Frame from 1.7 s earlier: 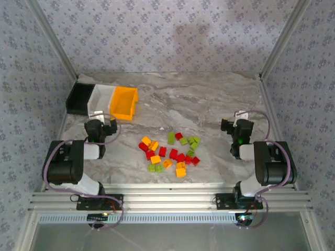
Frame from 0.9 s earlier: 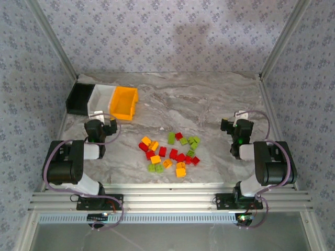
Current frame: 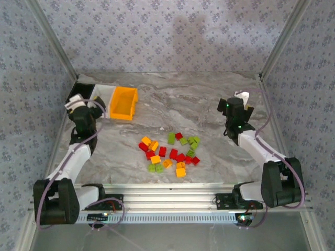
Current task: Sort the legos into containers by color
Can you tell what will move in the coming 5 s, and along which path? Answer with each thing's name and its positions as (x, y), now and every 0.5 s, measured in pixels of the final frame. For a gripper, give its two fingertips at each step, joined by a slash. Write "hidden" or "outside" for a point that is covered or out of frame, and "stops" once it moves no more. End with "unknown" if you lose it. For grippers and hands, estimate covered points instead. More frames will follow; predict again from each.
black bin: (81, 99) (81, 99) (81, 99) (81, 100) (100, 105) (127, 109) (136, 112) (140, 112) (143, 111) stops
white bin: (102, 100) (102, 100) (102, 101) (103, 101) (124, 104) (150, 110) (160, 112) (164, 112) (166, 112) stops
yellow bin: (124, 103) (124, 103) (124, 103) (126, 102) (147, 104) (174, 110) (184, 111) (188, 113) stops
robot's left gripper: (78, 109)/(95, 99) (82, 103)/(93, 93) (103, 102)/(114, 98) (111, 102)/(116, 101) (133, 104)/(136, 103) (164, 108)/(167, 108) (170, 112)/(173, 112) (175, 111)/(177, 111) (175, 110)/(186, 109) (154, 106)/(174, 105) (134, 131)/(153, 129)
robot's right gripper: (226, 101)/(245, 107) (217, 103)/(229, 113) (200, 105)/(215, 110) (199, 106)/(216, 109) (203, 106)/(220, 110) (208, 111)/(225, 116) (211, 114)/(227, 120) (213, 115)/(229, 122) (210, 118)/(226, 125) (194, 146)/(208, 147) (193, 166)/(206, 164)

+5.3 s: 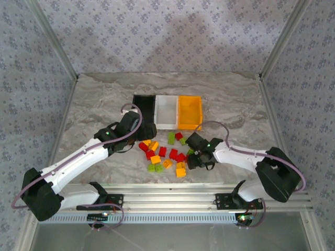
robot's left gripper: (134, 132)/(152, 128) (133, 134)/(152, 130) (127, 134)/(145, 129) (119, 140)/(137, 134) (128, 143)/(144, 139) (145, 151)/(161, 153) (142, 163)/(153, 165) (139, 166)/(149, 168) (125, 164)/(141, 164) (134, 165)/(146, 166) (136, 167)/(143, 168)
robot's right gripper: (192, 164)/(204, 161) (193, 161)/(200, 159) (193, 147)/(199, 146) (187, 111)/(193, 111) (185, 109)/(197, 110) (191, 123)/(204, 124) (194, 123)/(206, 124) (197, 120)/(209, 122) (200, 119)/(212, 122) stops

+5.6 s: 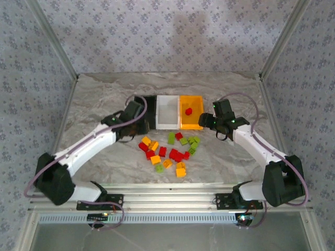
yellow square lego: (181, 173) (181, 173) (181, 173) (181, 173) hidden hidden hidden hidden (169, 116) stops
robot's left gripper: (140, 128)/(145, 128) (143, 114)/(151, 113) (143, 102)/(162, 99) (124, 143)/(142, 141) (119, 151)/(137, 147) (118, 153)/(136, 149) (117, 154)/(135, 150) (117, 155)/(135, 151) (117, 154)/(135, 150) (131, 145)/(146, 143) (137, 136)/(150, 135)
robot's right gripper: (202, 120)/(214, 123) (203, 123)/(215, 126) (201, 127)/(213, 130) (180, 163)/(193, 160) (177, 176)/(188, 171) (179, 174)/(187, 172) (174, 131)/(182, 129) (163, 114)/(172, 114) (168, 116)/(180, 115) (180, 135)/(193, 134) (183, 134)/(196, 134)

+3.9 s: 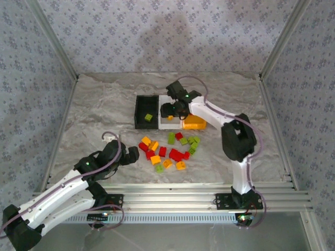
yellow square lego: (146, 141) (146, 141) (146, 141) hidden hidden hidden hidden hidden (171, 111) stops
robot's left gripper: (116, 154)/(135, 150) (128, 147)/(145, 146) (136, 135)/(149, 135) (140, 137)/(150, 137) (136, 142)/(149, 142) (141, 139)/(148, 139) (146, 133)/(151, 133) (168, 108)/(173, 108) (165, 105)/(181, 105) (149, 124)/(168, 126) (133, 139)/(151, 138)
robot's right gripper: (165, 114)/(177, 113) (180, 135)/(192, 134) (182, 134)/(195, 134) (185, 133)/(198, 133) (187, 133)/(199, 133) (188, 133)/(201, 134) (190, 132)/(203, 133) (196, 136)/(208, 138) (196, 140)/(208, 143) (188, 146)/(200, 148) (191, 148)/(201, 151)

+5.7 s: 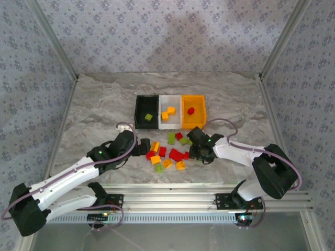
long red lego: hidden hidden (142, 149) (142, 149) (142, 149) (142, 149) (149, 142) (160, 129) hidden (197, 120) (197, 121)
robot's left gripper: (127, 143)/(146, 142) (124, 144)/(143, 142) (115, 149)/(135, 145) (115, 152)/(134, 149) (119, 151)/(137, 148) (133, 147)/(146, 141) (140, 147)/(143, 145) (148, 134)/(151, 133) (188, 105)/(191, 105) (190, 102)/(200, 102) (167, 115)/(186, 116)
robot's right gripper: (194, 155)/(204, 157) (196, 156)/(204, 157) (163, 124)/(170, 123) (141, 111)/(149, 110) (144, 107)/(155, 106) (164, 115)/(175, 115) (180, 121)/(191, 122) (192, 122)/(203, 125) (204, 133)/(215, 136) (203, 136)/(214, 140) (194, 143)/(205, 146)

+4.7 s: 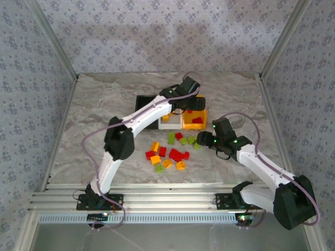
green square lego: (197, 145) hidden hidden hidden hidden hidden (142, 119) (142, 119) (142, 119) (142, 119) hidden
robot's left gripper: (187, 104)/(201, 105) (149, 129)/(168, 130) (128, 144)/(147, 142) (117, 148)/(136, 144) (113, 154)/(131, 149) (113, 155)/(132, 150) (134, 147)/(152, 147) (148, 141)/(161, 144) (150, 146)/(157, 148) (154, 138)/(160, 139) (169, 107)/(175, 108)
robot's right gripper: (199, 139)/(210, 142) (193, 144)/(204, 146) (196, 143)/(202, 144) (192, 136)/(196, 136) (143, 111)/(147, 111) (138, 107)/(147, 106) (161, 116)/(171, 116) (181, 124)/(191, 124) (184, 124)/(195, 124) (187, 124)/(198, 125) (191, 128)/(202, 129)

